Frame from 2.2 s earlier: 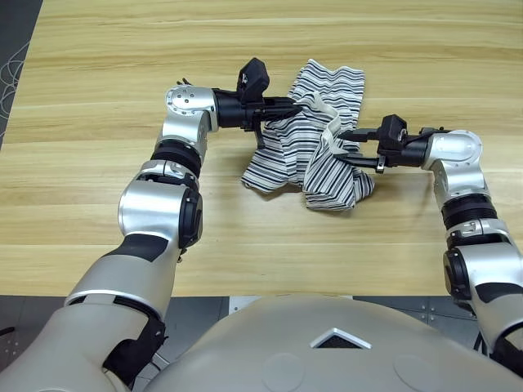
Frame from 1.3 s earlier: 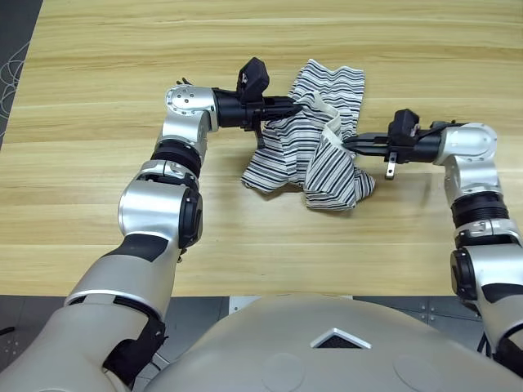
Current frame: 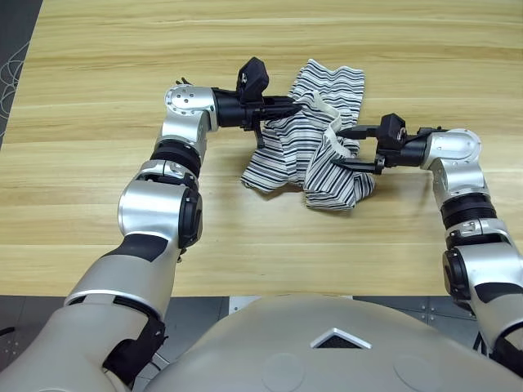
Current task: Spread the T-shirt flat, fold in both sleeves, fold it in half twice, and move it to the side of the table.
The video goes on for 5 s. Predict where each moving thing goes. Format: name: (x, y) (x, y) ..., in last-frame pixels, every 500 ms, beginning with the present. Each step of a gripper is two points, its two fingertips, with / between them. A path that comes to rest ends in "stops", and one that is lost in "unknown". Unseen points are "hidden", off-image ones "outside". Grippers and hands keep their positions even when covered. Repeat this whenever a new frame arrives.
black and white striped T-shirt: (315, 139) (313, 138) (312, 137) (306, 94) (328, 19) (325, 11) (315, 20) (297, 145) (296, 150) (295, 155) (286, 156)
left gripper: (298, 102)/(302, 107) (289, 103)/(293, 108) (280, 104)/(284, 108) (235, 24)/(239, 29) outside outside outside (228, 207)/(226, 212) (240, 177)/(239, 188) (252, 147)/(253, 163) (250, 129)/(254, 147)
right gripper: (336, 133)/(330, 161) (348, 136)/(343, 154) (360, 139)/(356, 147) (390, 78)/(386, 85) outside outside outside (379, 194)/(381, 199) (372, 134)/(367, 148) (364, 74)/(353, 96) (346, 71)/(336, 92)

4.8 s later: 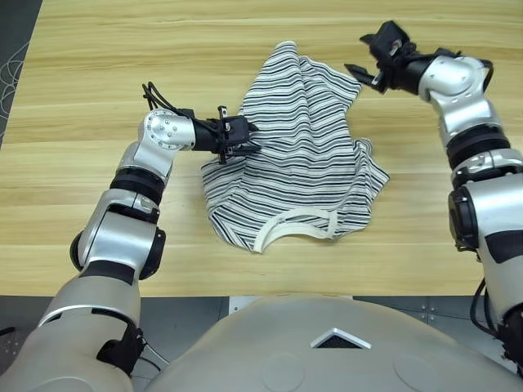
black and white striped T-shirt: (294, 158) (282, 158) (286, 166) (287, 170) (286, 171) (274, 167) (271, 165) (281, 172) (283, 173) (285, 174) (280, 176)
left gripper: (259, 129)/(261, 148) (244, 133)/(248, 152) (244, 148)/(247, 165) (247, 139)/(252, 155) (253, 114)/(261, 130) (228, 99)/(236, 114) (219, 100)/(228, 114) (217, 101)/(226, 116) (233, 125)/(237, 144) (248, 150)/(248, 172) (235, 161)/(235, 184)
right gripper: (360, 38)/(344, 65) (346, 89)/(339, 106) (373, 76)/(364, 94) (370, 88)/(362, 111) (347, 119)/(341, 146) (349, 148)/(342, 174) (361, 145)/(355, 168) (378, 179)/(373, 203) (377, 168)/(372, 192) (376, 157)/(371, 181) (370, 164)/(366, 188)

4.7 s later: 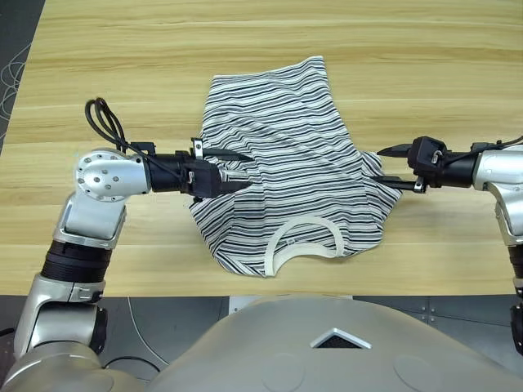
black and white striped T-shirt: (285, 174) (276, 177) (269, 180) stops
left gripper: (254, 159)/(253, 183) (222, 163)/(223, 184) (197, 165)/(198, 185) (196, 163)/(197, 183) (166, 141)/(173, 162) (154, 159)/(162, 172) (161, 185)/(166, 193) (163, 197)/(168, 205) (162, 200)/(166, 204) (168, 189)/(172, 192) (182, 180)/(185, 184)
right gripper: (376, 153)/(370, 177) (366, 172)/(362, 195) (359, 188)/(357, 209) (360, 189)/(358, 211) (370, 164)/(365, 189) (375, 166)/(368, 190) (376, 169)/(368, 194) (375, 171)/(366, 196) (374, 172)/(365, 197) (372, 173)/(364, 197) (370, 173)/(362, 198)

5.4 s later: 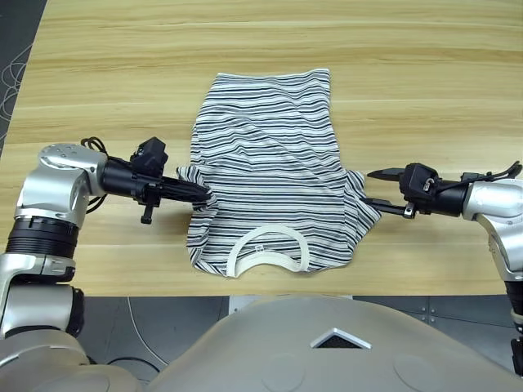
left gripper: (209, 192)/(211, 197) (248, 201)/(247, 207) (240, 197)/(236, 211) (226, 193)/(220, 212) (195, 185)/(196, 201) (223, 180)/(223, 196) (187, 129)/(191, 152) (120, 70)/(133, 101) (98, 95)/(116, 123) (103, 101)/(121, 128) (103, 100)/(121, 127)
right gripper: (367, 175)/(360, 198) (365, 174)/(358, 198) (363, 174)/(356, 198) (362, 173)/(354, 197) (363, 170)/(355, 194) (363, 169)/(355, 192) (378, 163)/(373, 185) (393, 164)/(390, 181) (369, 195)/(369, 209) (370, 207)/(368, 223) (372, 211)/(369, 217)

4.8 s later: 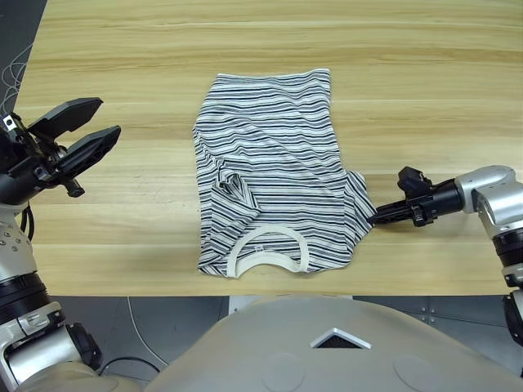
left gripper: (103, 101)/(121, 128) (102, 96)/(120, 124) (102, 91)/(120, 119) (107, 87)/(125, 115) (113, 82)/(130, 111) (117, 80)/(134, 109) (133, 88)/(150, 116) (179, 130)/(192, 159) (202, 235)/(186, 258) (231, 252)/(216, 269) (240, 252)/(226, 269)
right gripper: (370, 214)/(367, 220) (377, 204)/(373, 211) (380, 196)/(376, 203) (338, 206)/(336, 216) (310, 207)/(312, 219) (292, 197)/(297, 210) (308, 164)/(310, 181) (401, 118)/(395, 142) (377, 225)/(387, 242) (357, 222)/(366, 237) (343, 229)/(352, 242)

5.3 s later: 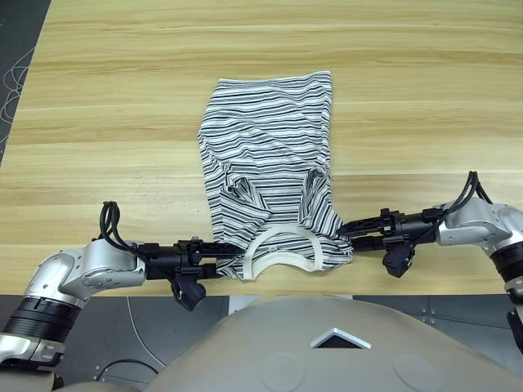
black and white striped T-shirt: (272, 176) (272, 176) (271, 172) (272, 161) (280, 178) (282, 185) (276, 166) (273, 156) (273, 151) stops
left gripper: (245, 252)/(231, 269) (245, 256)/(236, 267) (249, 258)/(243, 264) (245, 234)/(240, 241) (233, 235)/(226, 243) (229, 210)/(222, 219) (224, 139)/(220, 147) (224, 114)/(221, 120) (218, 99)/(221, 108) (222, 87)/(228, 100) (232, 78)/(238, 94)
right gripper: (336, 232)/(344, 245) (337, 244)/(343, 249) (339, 237)/(344, 243) (358, 205)/(363, 212) (374, 219)/(379, 227) (371, 202)/(375, 211) (346, 135)/(347, 144) (335, 110)/(335, 119) (335, 104)/(329, 120) (338, 88)/(326, 108) (343, 69)/(328, 87)

